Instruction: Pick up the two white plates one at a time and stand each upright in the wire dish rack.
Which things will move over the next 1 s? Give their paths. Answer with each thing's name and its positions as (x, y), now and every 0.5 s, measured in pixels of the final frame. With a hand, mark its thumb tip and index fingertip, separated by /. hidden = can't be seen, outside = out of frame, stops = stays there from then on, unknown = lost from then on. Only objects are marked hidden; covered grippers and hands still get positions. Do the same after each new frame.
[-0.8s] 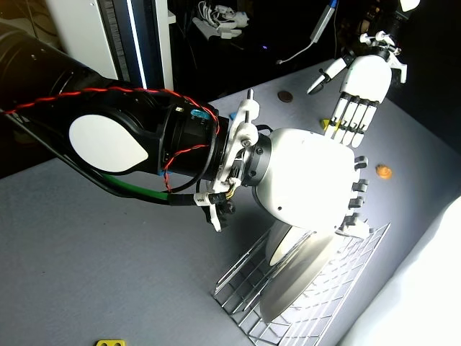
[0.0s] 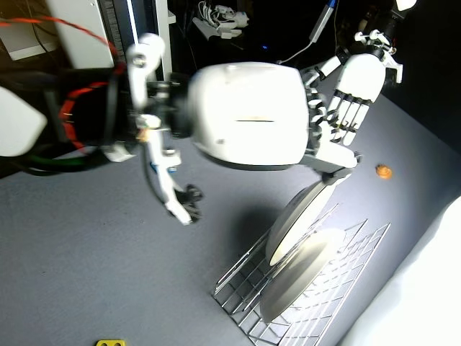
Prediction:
left white robot hand: (300, 133)/(333, 118) (246, 130)/(283, 123) (226, 125)/(264, 118)
right white robot hand: (304, 85)/(323, 131) (290, 77)/(300, 125) (286, 74)/(292, 120)

